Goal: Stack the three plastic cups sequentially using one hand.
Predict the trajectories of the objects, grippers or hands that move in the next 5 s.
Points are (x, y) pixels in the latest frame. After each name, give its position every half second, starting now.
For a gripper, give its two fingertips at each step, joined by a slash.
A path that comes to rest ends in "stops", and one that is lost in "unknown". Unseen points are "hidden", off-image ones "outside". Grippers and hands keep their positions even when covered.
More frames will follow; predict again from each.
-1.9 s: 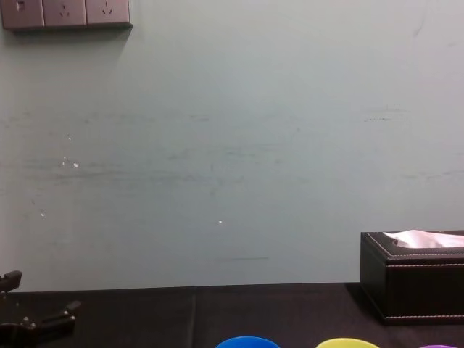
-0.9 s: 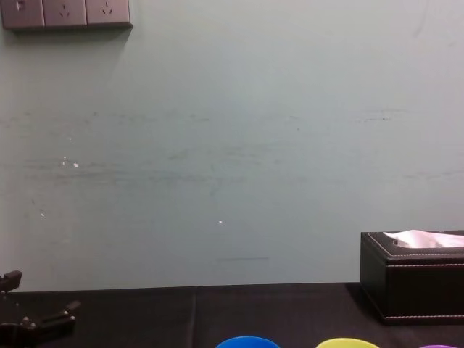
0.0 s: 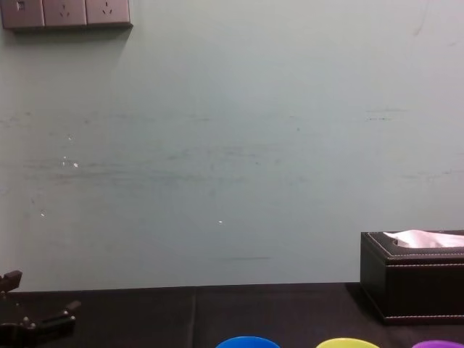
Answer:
purple plastic cup: (439, 344) (447, 315) (434, 275) (391, 260) (326, 261) (282, 267) (269, 279) (255, 291) (248, 299) (246, 304) (244, 309)
right gripper: outside (452, 344)/(463, 319) (428, 287)/(445, 266) (379, 264)/(401, 244) (313, 264)/(339, 243) (268, 270)/(296, 248) (254, 286)/(282, 261) (240, 302)/(268, 274) (234, 313)/(261, 285) (232, 323)/(259, 293) (231, 333)/(257, 300)

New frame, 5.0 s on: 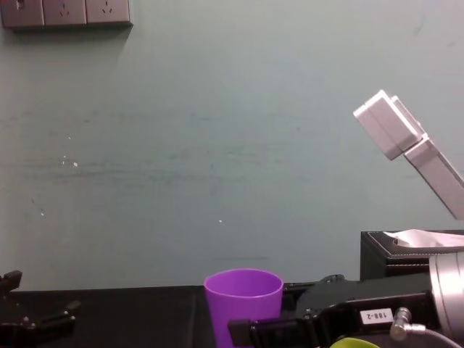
purple plastic cup: (244, 309) (245, 323) (247, 337) stops
right gripper: (231, 333)/(257, 301) (230, 339)/(262, 303) (230, 340)/(267, 300) (242, 323)/(282, 284) (299, 295)/(341, 261) (382, 321)/(418, 287) (442, 344)/(463, 312) outside outside outside outside

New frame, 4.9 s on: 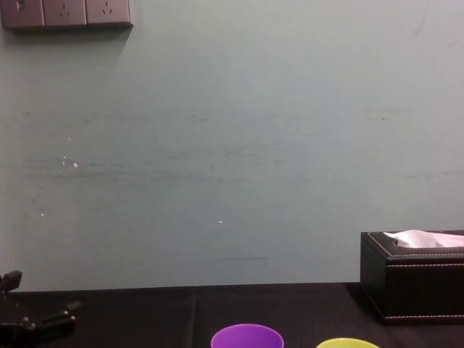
yellow-green plastic cup: (347, 344) (347, 344) (347, 344) (347, 343) (351, 338) (353, 324) (338, 291) (307, 267) (278, 273) (248, 278) (243, 289)
right gripper: outside outside outside outside outside outside (321, 313)/(346, 287) (291, 278)/(318, 255) (261, 284)/(289, 260) (232, 291)/(260, 265) (227, 304)/(255, 276)

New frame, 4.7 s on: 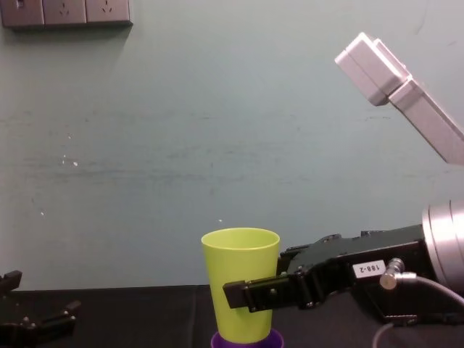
yellow-green plastic cup: (241, 283) (244, 292) (247, 298) (247, 302) (247, 311) (247, 324) (247, 332) stops
right gripper: (225, 296)/(253, 270) (228, 309)/(256, 280) (232, 319)/(260, 289) (232, 325)/(260, 295) (233, 323)/(264, 292) (234, 316)/(272, 284) (264, 288)/(311, 261) (323, 265)/(383, 247) (349, 306)/(416, 286) (348, 315)/(415, 294) (348, 318)/(415, 297)

